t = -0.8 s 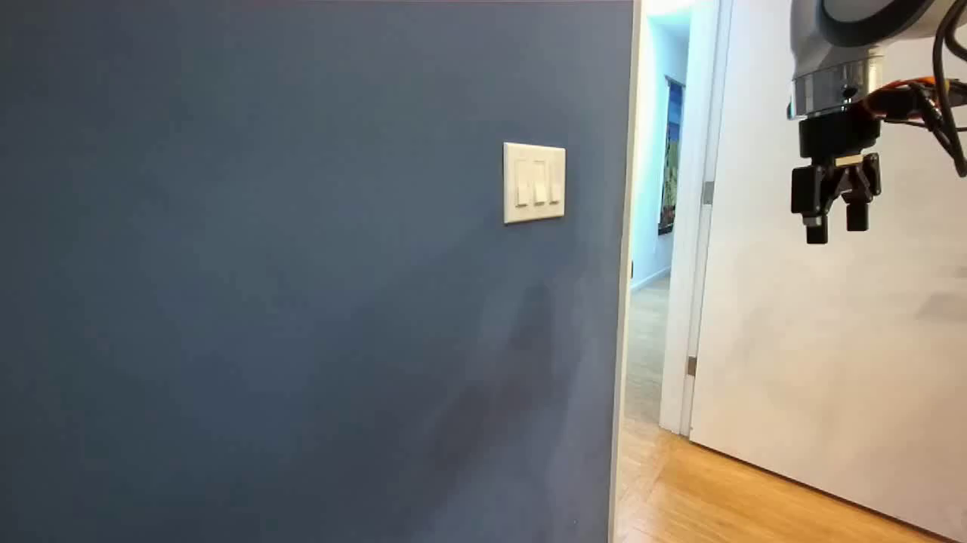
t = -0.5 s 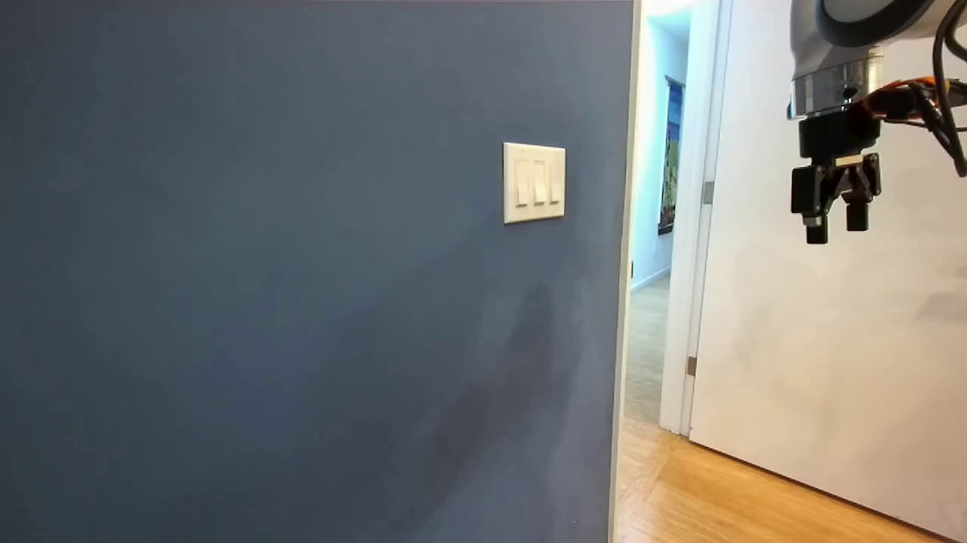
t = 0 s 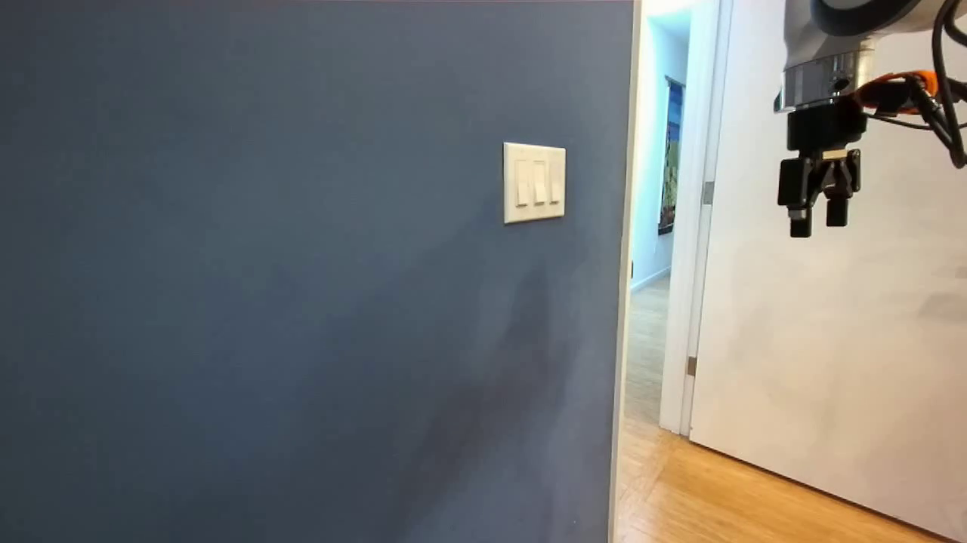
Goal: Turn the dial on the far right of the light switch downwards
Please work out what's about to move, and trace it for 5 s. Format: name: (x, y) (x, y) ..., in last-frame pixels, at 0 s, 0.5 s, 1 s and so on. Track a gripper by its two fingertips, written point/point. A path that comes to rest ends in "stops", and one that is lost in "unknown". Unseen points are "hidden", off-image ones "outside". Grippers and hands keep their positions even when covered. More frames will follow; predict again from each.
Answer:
gripper: (834, 228)/(800, 239) (768, 199)/(745, 193) (735, 179)/(708, 145) (676, 166)/(660, 143) (624, 142)/(624, 141) (621, 139)/(620, 138) (587, 150)/(587, 149) (576, 166)/(576, 165) (568, 161)/(568, 161) (562, 165)/(562, 165) (560, 168)/(559, 167)

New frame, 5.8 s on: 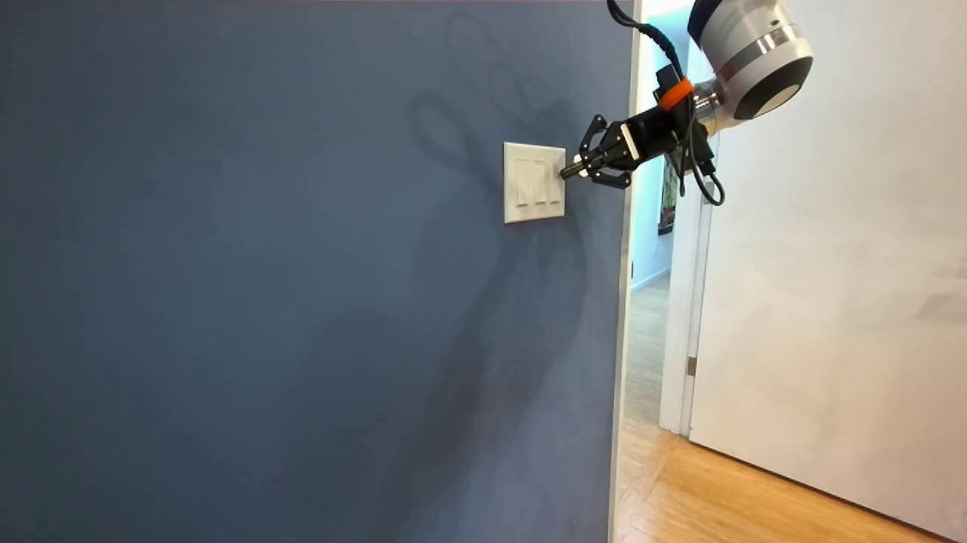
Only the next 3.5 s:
gripper: (561, 176)/(560, 176) (561, 179)/(561, 179) (561, 184)/(561, 183) (561, 189)/(560, 189) (568, 177)/(568, 177) (592, 182)/(592, 182) (686, 140)/(665, 122) (809, 65)/(766, 32)

